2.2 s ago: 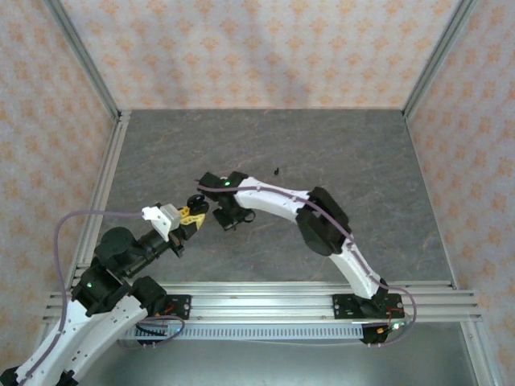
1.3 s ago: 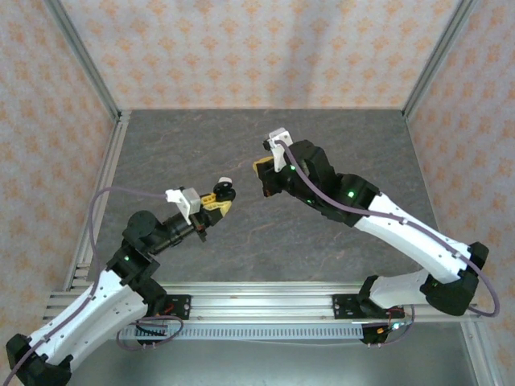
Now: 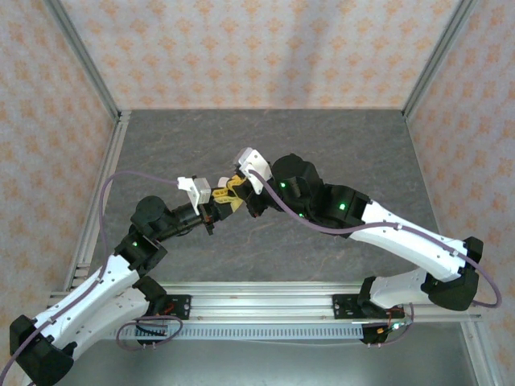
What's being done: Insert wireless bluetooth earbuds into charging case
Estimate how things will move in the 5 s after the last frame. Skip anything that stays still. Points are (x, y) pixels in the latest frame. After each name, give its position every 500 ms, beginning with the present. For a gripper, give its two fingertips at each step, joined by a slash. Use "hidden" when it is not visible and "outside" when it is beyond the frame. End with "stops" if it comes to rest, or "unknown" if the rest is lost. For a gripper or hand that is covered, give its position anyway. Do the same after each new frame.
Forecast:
black round charging case: (233, 189) (233, 189) (234, 189) (237, 192) (237, 204) (239, 204) (238, 204) (239, 207) stops
black earbud: hidden hidden hidden (239, 192) (241, 204) (242, 204) (241, 204) (242, 207) stops
black earbud: hidden hidden hidden hidden (276, 171) (276, 171) (276, 171) (285, 193) (286, 211) (286, 211) (282, 215)
robot's left gripper: (239, 194)/(239, 195) (238, 194)/(239, 195) (238, 194)/(239, 195) (238, 198)/(239, 199) (238, 210)/(239, 211) (239, 210)/(240, 211) (238, 210)/(239, 212) (239, 212)/(239, 214) stops
robot's right gripper: (232, 182)/(232, 182) (230, 190)/(232, 185) (236, 184)/(249, 167) (254, 154)/(272, 147) (269, 171)/(282, 170) (268, 159)/(274, 159) (272, 166)/(277, 165) (285, 190)/(290, 190) (283, 200)/(290, 201) (294, 203)/(295, 203) (286, 219)/(287, 219)

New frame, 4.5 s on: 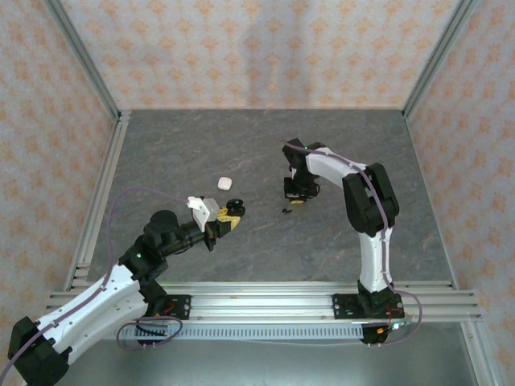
black round charging case: (235, 207) (236, 208) (237, 208) (234, 208) (232, 208) (232, 208) (232, 208) (233, 202) (234, 194) stops
black earbud: (238, 207) (239, 208) (240, 208) (238, 208) (235, 208) (235, 208) (235, 208) (236, 202) (237, 194) (237, 191) hidden
black earbud: (286, 211) (282, 215) (278, 219) (278, 219) (278, 219) (278, 219) (277, 212) hidden hidden (242, 188) (238, 188)
robot's left gripper: (235, 214)/(236, 215) (237, 215)/(238, 216) (237, 214)/(237, 215) (235, 215)/(236, 216) (232, 214)/(233, 215) (232, 214)/(233, 215) (232, 215)/(233, 216) (236, 209)/(236, 211) (235, 201)/(236, 202) stops
robot's right gripper: (294, 203)/(295, 203) (286, 218)/(287, 218) (283, 207)/(291, 208) (274, 210)/(283, 213) (275, 215)/(284, 217) (277, 217)/(281, 218) (277, 213)/(279, 213) (270, 180)/(271, 179) (254, 184)/(255, 183) (245, 185)/(246, 185) (241, 184)/(242, 184)

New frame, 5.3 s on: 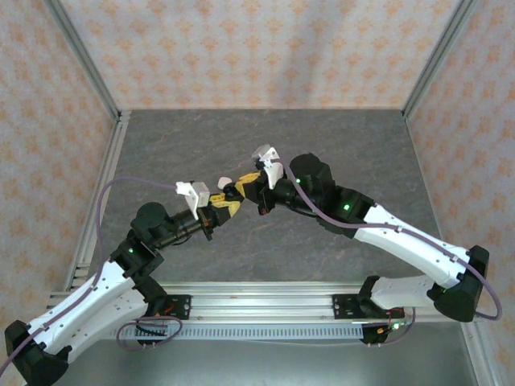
black round charging case: (233, 191) (233, 191) (233, 191) (232, 191) (232, 191) (229, 190) (230, 194) (238, 200) (243, 202) (244, 199) (260, 196)
robot's left gripper: (235, 199)/(236, 200) (235, 199)/(235, 200) (235, 199)/(236, 200) (235, 199)/(235, 200) (234, 197)/(234, 198) (231, 196)/(231, 197) (232, 200)/(232, 201) (242, 205)/(243, 206) (242, 206)/(243, 208) (241, 203)/(242, 205) (255, 198)/(256, 199)
robot's right gripper: (239, 184)/(239, 184) (238, 186)/(238, 186) (239, 188)/(239, 188) (239, 191)/(240, 189) (236, 197)/(241, 188) (241, 194)/(248, 182) (252, 158)/(260, 154) (234, 185)/(238, 184) (237, 195)/(239, 192) (254, 196)/(256, 192) (293, 185)/(310, 182)

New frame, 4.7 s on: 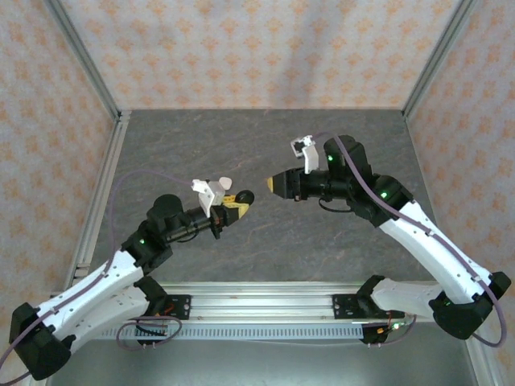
black round charging case: (245, 198) (270, 194) (310, 190) (330, 190) stops
robot's left gripper: (244, 201)/(245, 202) (266, 198)/(267, 198) (319, 191)/(320, 191) (335, 193)/(339, 194) (314, 184)/(329, 190) (217, 153)/(245, 162) (168, 174)/(197, 177) (156, 171)/(187, 169) (158, 172)/(188, 173) (156, 179)/(185, 178) (157, 179)/(185, 178)
robot's right gripper: (269, 184)/(275, 180) (309, 194)/(331, 191) (337, 211)/(363, 212) (342, 210)/(368, 214) (343, 199)/(375, 202) (352, 188)/(382, 192) (362, 183)/(391, 190) (355, 175)/(384, 181) stops

